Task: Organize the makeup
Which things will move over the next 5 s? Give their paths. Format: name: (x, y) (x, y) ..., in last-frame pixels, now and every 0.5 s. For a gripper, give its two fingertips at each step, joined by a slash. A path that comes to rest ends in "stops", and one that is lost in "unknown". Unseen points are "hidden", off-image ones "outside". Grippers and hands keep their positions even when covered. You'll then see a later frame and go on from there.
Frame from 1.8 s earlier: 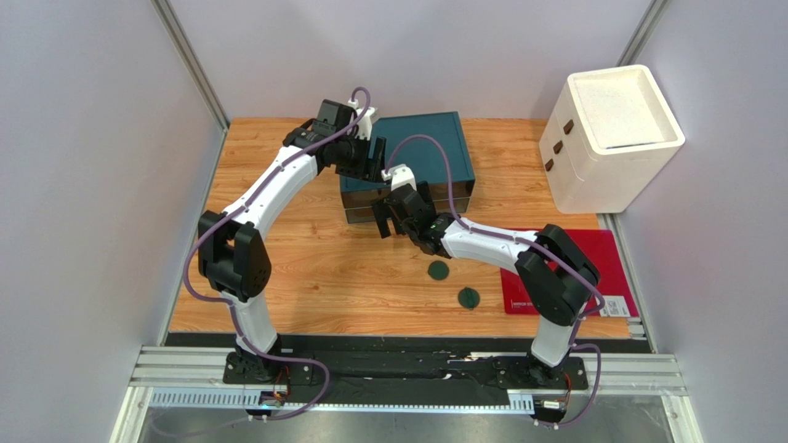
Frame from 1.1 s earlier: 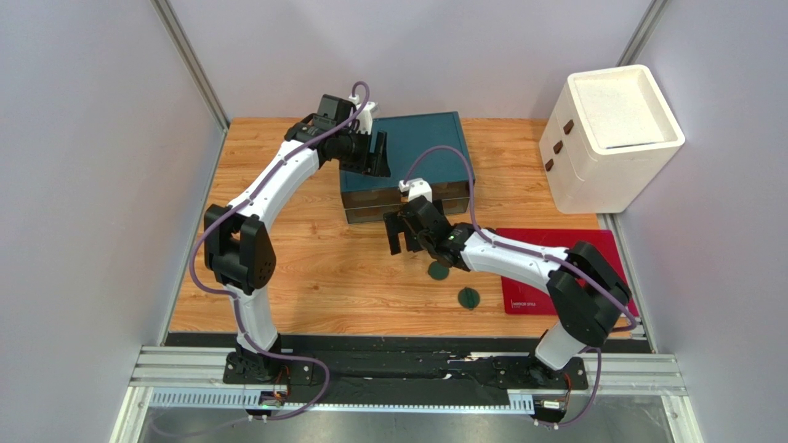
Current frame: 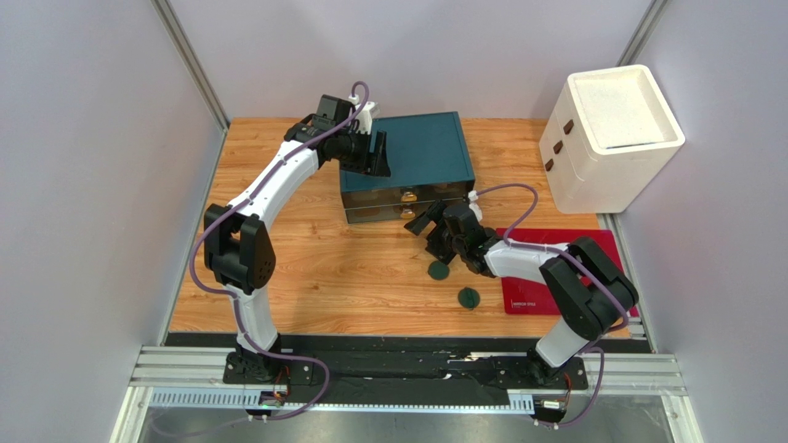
translucent drawer with gold knob: (406, 180) (406, 180) (406, 180) (406, 179) (405, 179) (406, 191) (412, 213) stops
robot's right gripper: (406, 225)/(426, 246) (404, 215)/(418, 240) (405, 207)/(412, 233) (410, 211)/(411, 226) (407, 212)/(407, 212) (409, 224)/(409, 225) (420, 246)/(420, 246) (414, 238)/(433, 261) (456, 216)/(485, 239) (498, 221)/(523, 248) (484, 220)/(506, 246)

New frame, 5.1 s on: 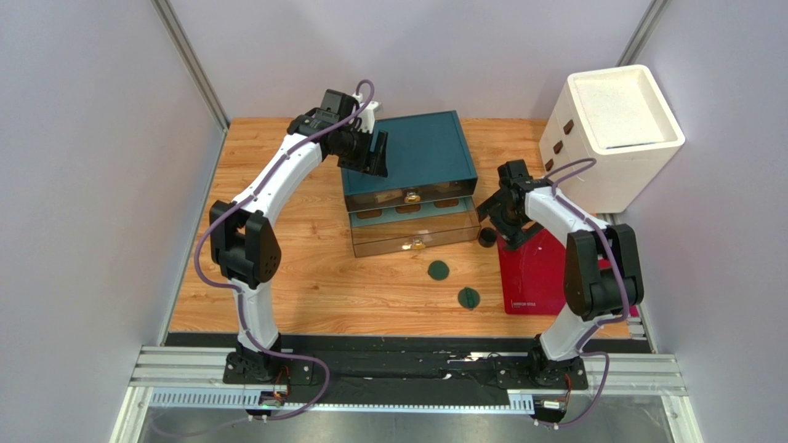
small black round jar: (486, 237) (486, 237) (496, 221) (475, 208) (454, 212) (450, 222) (449, 226) (449, 226) (449, 226) hidden (449, 226)
dark green round compact: (468, 298) (468, 298) (468, 298) (468, 298) (468, 298) (468, 298) (468, 298) (469, 296) (468, 283) (449, 229) (430, 227)
robot's right gripper: (483, 221)/(504, 246) (483, 233)/(489, 241) (493, 223)/(502, 234) (471, 201)/(482, 210) (449, 206)/(461, 214) (443, 204)/(461, 215) (464, 256)/(484, 261) (461, 300)/(478, 301) (471, 291)/(471, 291) (445, 230)/(445, 230) (423, 221)/(441, 222)

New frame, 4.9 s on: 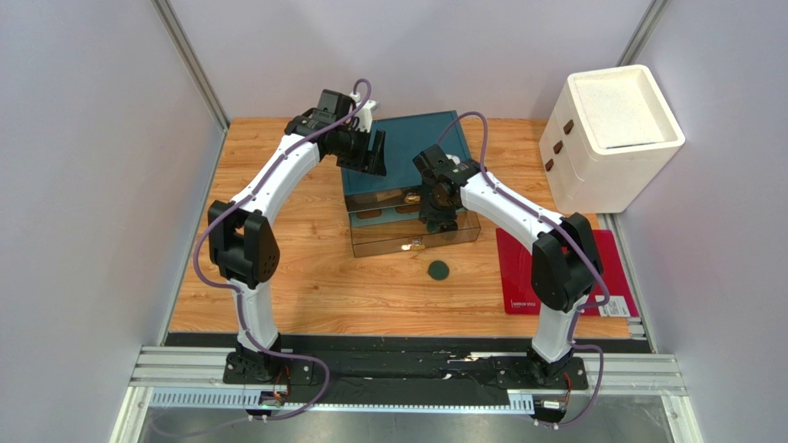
translucent drawer with gold knob: (412, 213) (412, 213) (412, 213) (412, 213) (412, 213) (412, 213) (412, 213) (412, 213) (412, 212) (411, 203) (409, 184)
dark green round compact: (432, 225) (414, 235) (414, 235) (414, 235) hidden (414, 235) (414, 235) (414, 235) (414, 234) (412, 225) hidden
dark green round compact: (438, 269) (438, 269) (438, 269) (437, 269) (435, 269) hidden (404, 231) (404, 231) (404, 230) (401, 221) hidden
robot's right gripper: (425, 221)/(438, 223) (432, 230)/(453, 231) (433, 270)/(451, 266) (430, 268)/(436, 266) (432, 258)/(432, 257) (411, 211)/(413, 211) (406, 218)/(425, 212) (444, 232)/(444, 232) (448, 253)/(448, 253) (434, 234)/(434, 235) (423, 217)/(423, 217)

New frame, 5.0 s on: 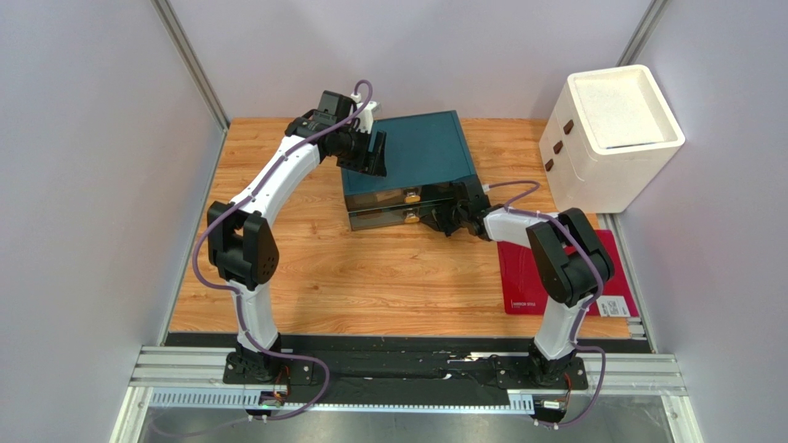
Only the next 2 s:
robot's left gripper: (364, 169)/(385, 175) (359, 170)/(380, 175) (344, 153)/(369, 158) (316, 175)/(346, 180) (306, 204)/(336, 209)
robot's right gripper: (423, 218)/(423, 218) (421, 215)/(421, 215) (452, 235)/(452, 235) (476, 206)/(500, 214) (482, 202)/(519, 208)

